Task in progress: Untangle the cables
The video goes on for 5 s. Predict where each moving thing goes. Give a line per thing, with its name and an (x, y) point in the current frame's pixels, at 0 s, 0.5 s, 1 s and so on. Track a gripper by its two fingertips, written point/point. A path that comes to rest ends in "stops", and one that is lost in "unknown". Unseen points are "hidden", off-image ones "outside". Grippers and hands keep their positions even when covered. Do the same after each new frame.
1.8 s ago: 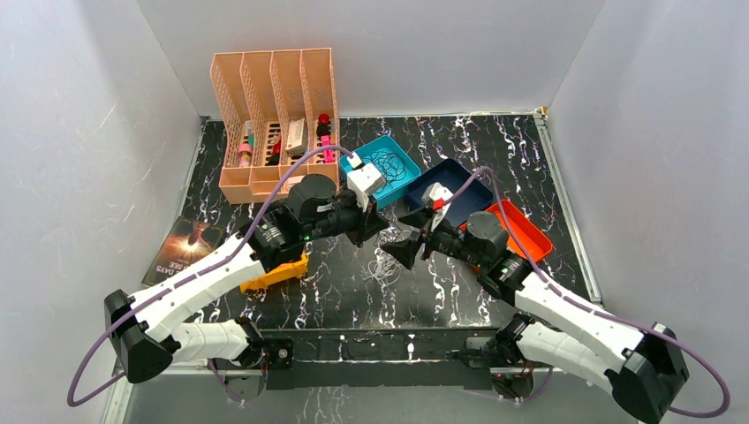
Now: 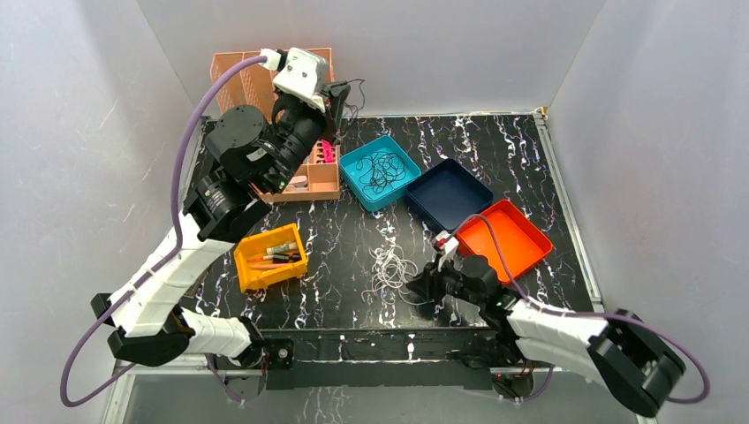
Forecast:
thin black cable: (356, 138) (368, 145) (373, 169) (375, 184) (378, 189) (380, 191) (379, 191) (376, 190) (371, 180) (368, 164) (359, 141)
robot's left gripper: (348, 83)/(350, 84) (354, 90)/(356, 91) (372, 123)/(373, 124) (379, 141)/(380, 142) (385, 148)/(386, 149) (389, 155)/(391, 156) (377, 149)/(379, 150) (370, 142)/(371, 143) (361, 128)/(362, 129) (352, 114)/(354, 116) (326, 85)/(328, 86)
robot's right gripper: (406, 283)/(412, 277) (402, 251)/(419, 236) (398, 216)/(416, 199) (405, 185)/(423, 173) (389, 171)/(406, 161) (371, 165)/(381, 162) (387, 195)/(393, 194) (413, 204)/(417, 204) (420, 228)/(434, 227) (419, 231)/(440, 230) (421, 241)/(445, 239)

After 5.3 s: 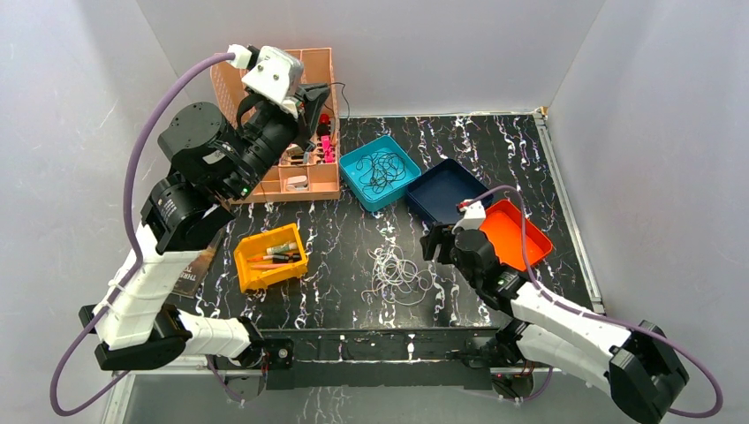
thin black cable: (350, 138) (361, 145) (382, 149) (404, 151) (409, 150) (410, 151) (414, 159) (438, 157) (476, 150) (508, 151) (520, 170)
robot's left gripper: (327, 85)/(329, 86) (339, 89)/(341, 90) (380, 102)/(382, 103) (404, 106)/(405, 108) (407, 110)/(409, 112) (408, 112)/(410, 113) (404, 119)/(406, 120) (390, 121)/(417, 146) (367, 123)/(404, 151) stops
robot's right gripper: (422, 237)/(446, 236) (425, 221)/(451, 217) (451, 180)/(481, 172) (445, 195)/(475, 168) (396, 171)/(425, 143) (395, 146)/(426, 126) (410, 133)/(410, 133) (432, 133)/(432, 133) (480, 130)/(480, 130) (523, 136)/(523, 136) (538, 152)/(538, 152)

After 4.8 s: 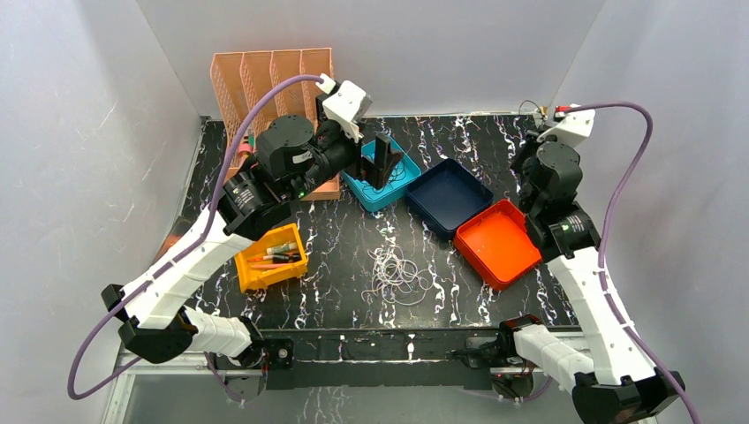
thin black cable: (522, 155) (517, 186) (504, 212) (496, 228) (495, 237) (494, 241) stops
robot's left gripper: (366, 125)/(403, 152) (367, 129)/(404, 155) (367, 130)/(405, 156) (368, 133)/(405, 158) (369, 137)/(406, 162) (370, 142)/(406, 166) (371, 143)/(407, 168) (370, 145)/(406, 169) (371, 150)/(406, 173) (375, 180)/(410, 198) (374, 192)/(408, 207)
robot's right gripper: (531, 138)/(531, 138) (536, 160)/(536, 160) (525, 182)/(525, 182) (523, 201)/(523, 201) (515, 224)/(515, 224) (504, 235)/(514, 245) (512, 206)/(533, 227) (516, 198)/(540, 217) (497, 201)/(521, 216) (486, 199)/(514, 215) (485, 197)/(514, 213)

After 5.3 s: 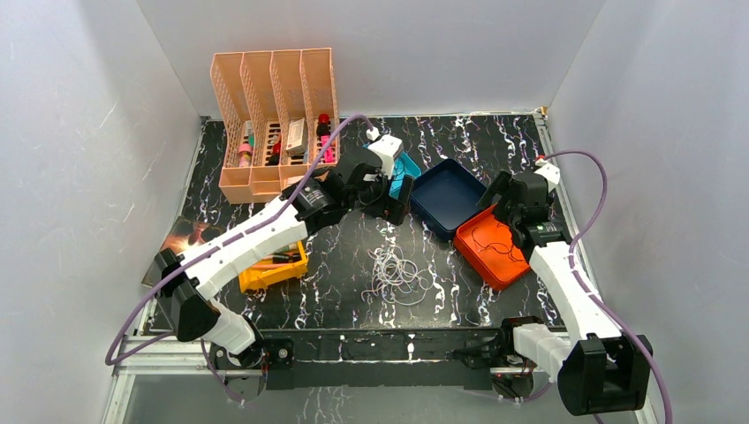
robot's left gripper: (375, 194)/(409, 209) (374, 194)/(408, 209) (372, 196)/(407, 210) (376, 222)/(408, 234) (383, 244)/(415, 255) (391, 248)/(422, 259) (394, 254)/(414, 261) (390, 251)/(396, 253) (375, 235)/(393, 241) (376, 258)/(400, 271) (382, 262)/(388, 266)
robot's right gripper: (485, 197)/(514, 213) (482, 198)/(511, 212) (466, 200)/(496, 207) stops

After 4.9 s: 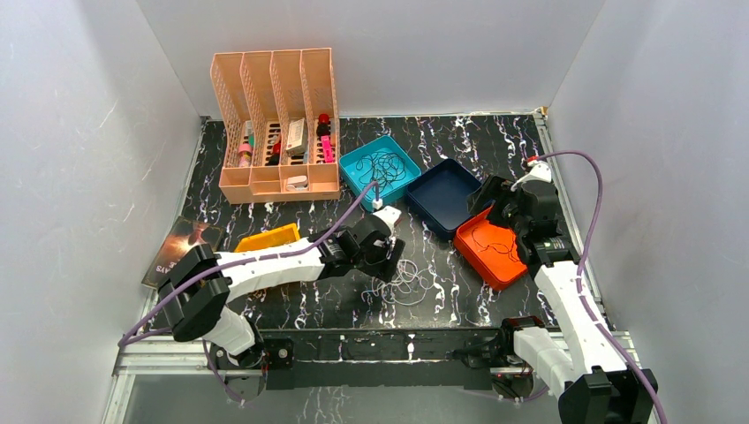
long white cable: (400, 278) (395, 269) (390, 259) (387, 257) (387, 257) (388, 257) (390, 254) (396, 245) (399, 238) (401, 232) (402, 226)
short white cable: (389, 278) (383, 270) (377, 262) (374, 259) (374, 259) (374, 259) (374, 259) (371, 258) stops
robot's left gripper: (372, 259)/(394, 270) (383, 257)/(386, 259) (363, 237)/(364, 237) (359, 240)/(360, 241) (360, 240)/(361, 240) (359, 242)/(360, 242) (357, 243)/(358, 244) (346, 241)/(351, 242) (331, 229)/(353, 232) (333, 209)/(363, 217) (356, 206)/(384, 225)
robot's right gripper: (469, 197)/(497, 206) (466, 198)/(495, 206) (445, 215)/(470, 219) (420, 238)/(443, 238) (417, 244)/(435, 246) (416, 234)/(425, 236) (428, 229)/(428, 229) (450, 208)/(450, 208) (447, 189)/(447, 189) (443, 187)/(443, 187) (440, 185)/(440, 185)

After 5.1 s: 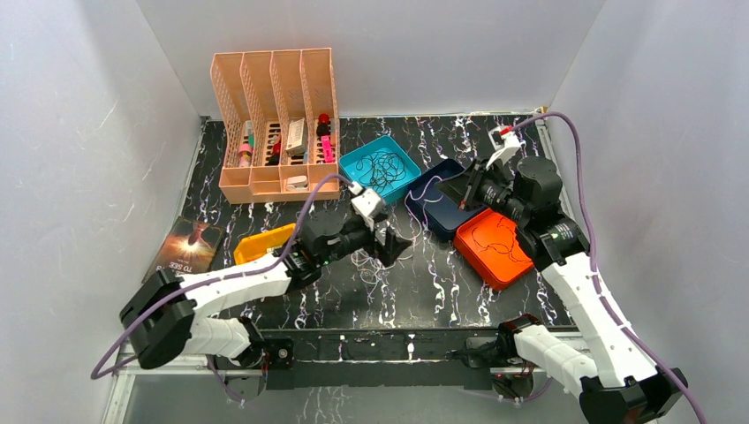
long white cable: (403, 225) (404, 222) (407, 217) (426, 185) (462, 161) (482, 153) (517, 138) (567, 123) (627, 125) (622, 154) (531, 165)
robot's left gripper: (387, 214)/(411, 240) (409, 218)/(431, 245) (398, 239)/(408, 249) (393, 251)/(394, 253) (392, 252)/(393, 253) (391, 251)/(393, 252) (390, 253)/(391, 254) (389, 253)/(391, 254) (388, 256)/(390, 257) (387, 256)/(390, 258) (386, 235)/(399, 243)
robot's right gripper: (436, 183)/(436, 183) (433, 182)/(433, 182) (437, 164)/(437, 164) (459, 134)/(459, 134) (506, 100)/(506, 100) (535, 91)/(535, 91) (623, 54)/(623, 54) (689, 20)/(689, 20) outside outside outside

